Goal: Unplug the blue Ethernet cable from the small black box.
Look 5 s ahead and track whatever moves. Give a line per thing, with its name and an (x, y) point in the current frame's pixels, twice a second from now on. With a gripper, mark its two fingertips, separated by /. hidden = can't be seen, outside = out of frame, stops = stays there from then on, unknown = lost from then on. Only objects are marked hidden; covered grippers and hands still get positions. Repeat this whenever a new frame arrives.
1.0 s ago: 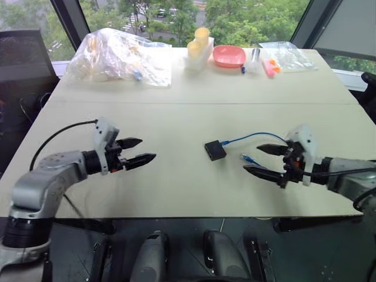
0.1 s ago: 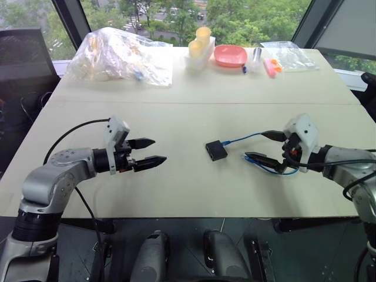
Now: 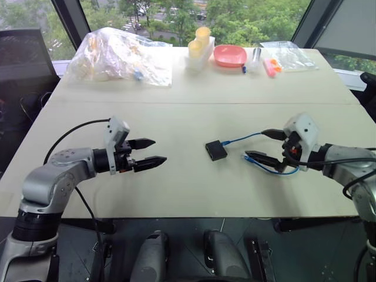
small black box: (216, 150) (216, 150) (216, 150) (208, 149) (201, 106) (194, 83) (193, 86) (193, 91) (186, 92) (179, 89) (172, 93)
blue Ethernet cable: (264, 152) (264, 152) (264, 152) (259, 150) (251, 129) (248, 114) (247, 115) (246, 117) (240, 116) (235, 113) (228, 115)
left gripper: (167, 158)/(156, 142) (162, 156)/(154, 137) (162, 163)/(153, 144) (166, 160)/(156, 140) (166, 120)/(157, 110) (185, 85)/(178, 82) (192, 84)/(186, 80) (193, 83)/(189, 83) (186, 84)/(183, 83) (177, 79)/(175, 80) (172, 83)/(169, 83)
right gripper: (244, 152)/(261, 132) (226, 143)/(236, 123) (226, 148)/(228, 127) (216, 145)/(217, 138) (216, 99)/(216, 95) (211, 80)/(212, 73) (210, 83)/(210, 77) (209, 88)/(210, 82) (211, 100)/(228, 68) (191, 115)/(204, 108) (187, 86)/(196, 88)

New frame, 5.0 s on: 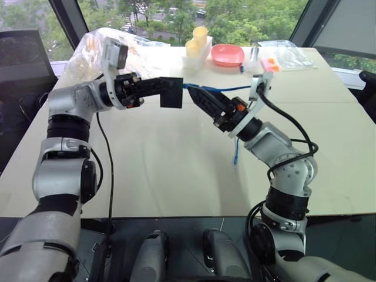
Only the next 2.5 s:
small black box: (172, 93) (175, 94) (175, 95) (157, 84) (190, 112) (194, 123)
blue Ethernet cable: (228, 115) (233, 115) (236, 116) (266, 123) (268, 129) (265, 130)
left gripper: (172, 83)/(169, 83) (176, 85)/(173, 85) (176, 85)/(172, 85) (159, 75)/(156, 76) (192, 107)/(188, 105) (197, 122)/(192, 116)
right gripper: (187, 86)/(196, 88) (186, 87)/(190, 87) (186, 86)/(190, 86) (222, 90)/(225, 91) (238, 123)/(242, 121) (220, 137)/(238, 135)

